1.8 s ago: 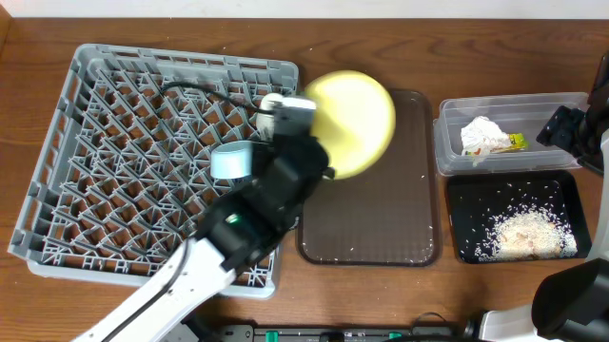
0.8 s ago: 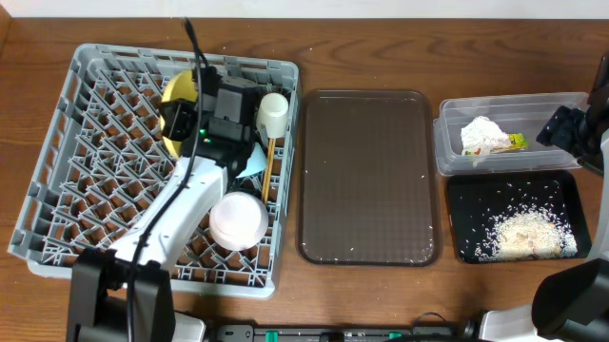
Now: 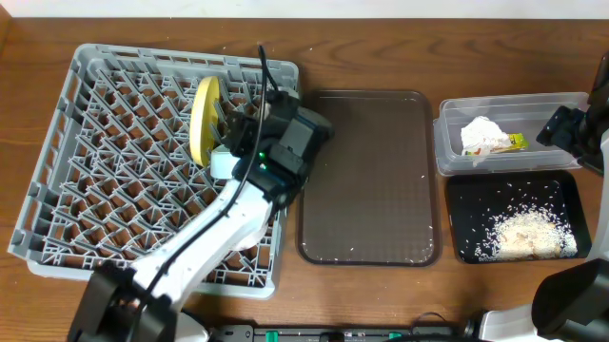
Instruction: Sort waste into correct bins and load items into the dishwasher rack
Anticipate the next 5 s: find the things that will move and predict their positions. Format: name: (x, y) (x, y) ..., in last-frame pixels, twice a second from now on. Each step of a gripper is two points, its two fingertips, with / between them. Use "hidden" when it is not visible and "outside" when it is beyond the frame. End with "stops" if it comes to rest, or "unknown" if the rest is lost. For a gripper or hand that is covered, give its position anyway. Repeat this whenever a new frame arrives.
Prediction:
yellow plate: (205, 121) (188, 119) (187, 119) (187, 119) (188, 119) (189, 117) stops
robot's left gripper: (232, 116)/(258, 123) (279, 165)/(304, 168) (289, 181)/(312, 183) (277, 163)/(299, 164) (280, 179)/(289, 180) (286, 172)/(289, 172) (286, 167)/(289, 167) (284, 165)/(287, 165) (284, 164)/(289, 164) (270, 150)/(297, 149) (223, 135)/(272, 132)

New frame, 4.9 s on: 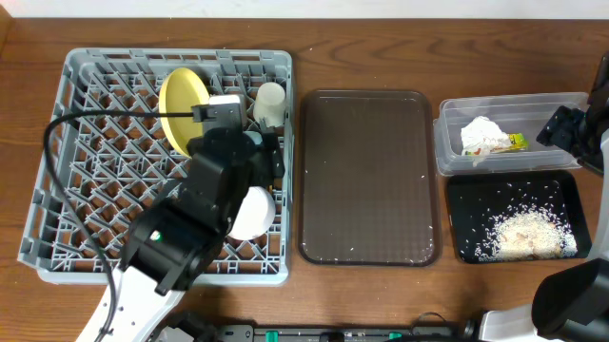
robot's right gripper: (556, 143)/(607, 173) (556, 143)/(607, 173) (556, 143)/(607, 173) (523, 123)/(580, 148) (498, 137)/(568, 153) (582, 225)/outside (588, 263)/outside (471, 191)/(547, 173) (440, 192)/(500, 177) (427, 202)/(478, 190) (428, 201)/(479, 190)

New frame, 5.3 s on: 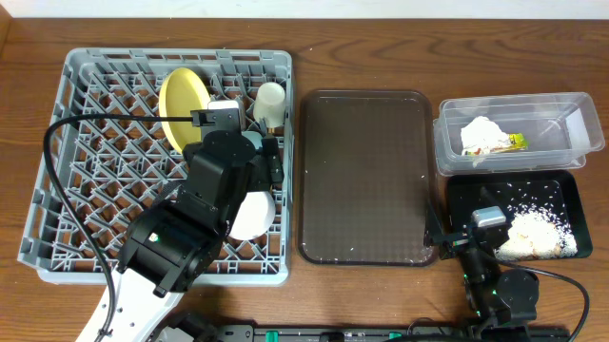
robot's left gripper: (221, 140)/(272, 137) (209, 154)/(260, 150) (159, 212)/(203, 200) (147, 178)/(181, 177) (167, 182)/(203, 179) (174, 194)/(218, 193) (178, 192)/(224, 195) stops

